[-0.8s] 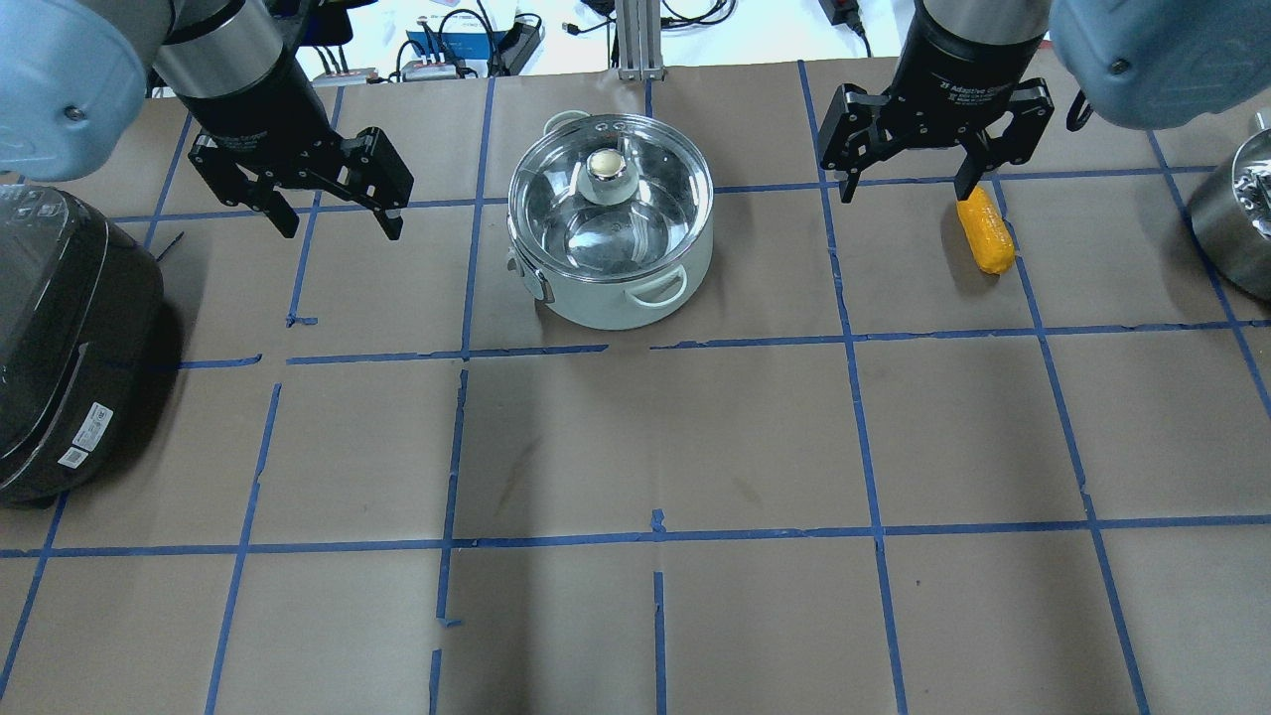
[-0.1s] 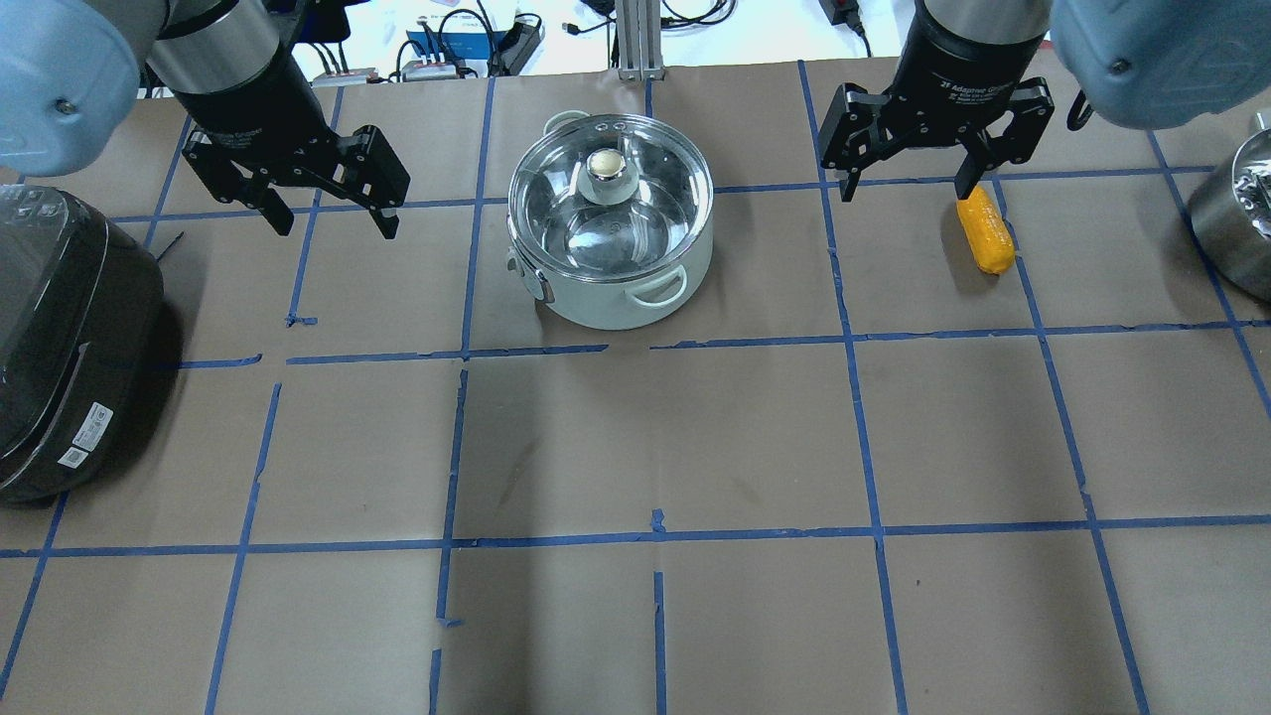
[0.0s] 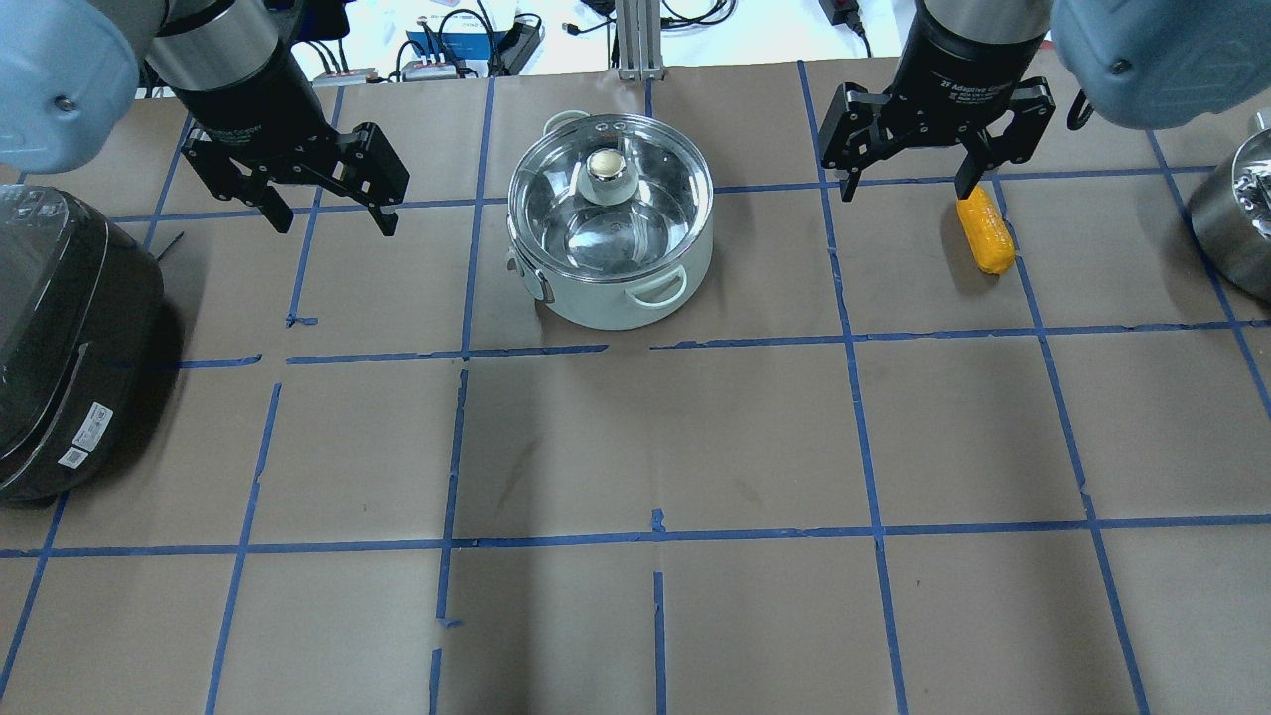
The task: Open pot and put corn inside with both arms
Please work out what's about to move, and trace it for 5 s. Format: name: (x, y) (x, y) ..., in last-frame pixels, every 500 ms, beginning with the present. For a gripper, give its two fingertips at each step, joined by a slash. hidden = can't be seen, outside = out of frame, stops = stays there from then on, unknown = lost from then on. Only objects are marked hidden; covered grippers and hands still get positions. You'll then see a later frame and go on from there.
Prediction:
glass pot lid: (610, 197) (610, 197) (610, 197) (610, 197) (610, 197) (610, 197) (608, 197) (578, 191) (466, 169) (381, 165) (366, 207)
yellow corn cob: (985, 228) (985, 228) (985, 228) (985, 228) (985, 228) (990, 228) (1001, 219) (988, 191) (871, 151) (757, 134) (654, 171)
robot's left gripper: (294, 226)/(390, 229) (354, 169)/(446, 174) (500, 121)/(582, 131) (553, 138)/(629, 147) (566, 153)/(640, 162) (573, 163)/(643, 171) (583, 167)/(637, 174) (572, 158)/(615, 163) (468, 124)/(518, 128) (327, 124)/(372, 126) (322, 181)/(361, 182)
robot's right gripper: (849, 192)/(954, 191) (858, 178)/(963, 176) (920, 132)/(1019, 129) (993, 164)/(1069, 156) (980, 209)/(1040, 202) (957, 222)/(1009, 218) (973, 219)/(1000, 217) (996, 186)/(1027, 183) (915, 139)/(948, 134) (717, 119)/(751, 117) (610, 160)/(641, 159)

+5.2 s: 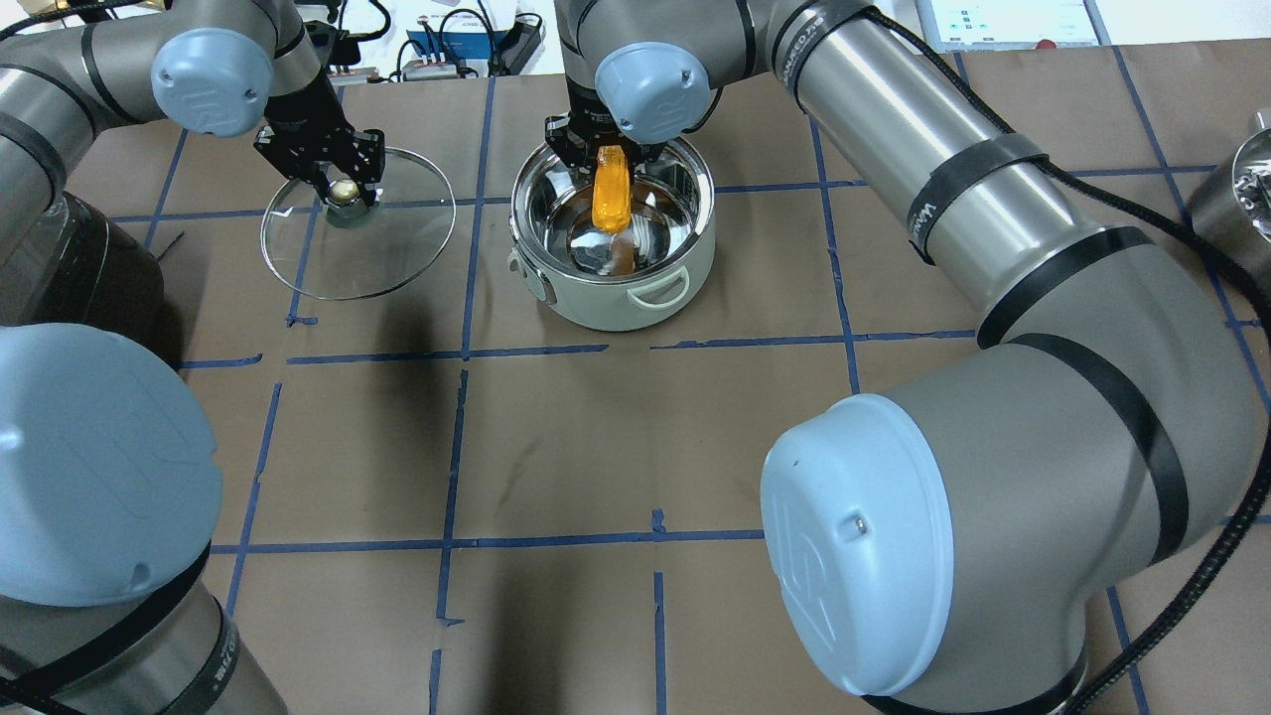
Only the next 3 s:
glass pot lid: (359, 224) (371, 246) (380, 257) stops
yellow corn cob: (612, 187) (618, 224) stops
robot's left gripper: (332, 198)/(369, 199) (347, 222)/(383, 223) (348, 230)/(392, 230) (313, 202)/(383, 203) (262, 192)/(346, 194) (240, 193)/(335, 197) (267, 187)/(360, 187)
robot's right gripper: (600, 178)/(631, 176) (606, 220)/(635, 218) (596, 211)/(647, 208) (614, 161)/(694, 156) (765, 147)/(863, 144) (860, 224)/(956, 220) (857, 224)/(965, 219)

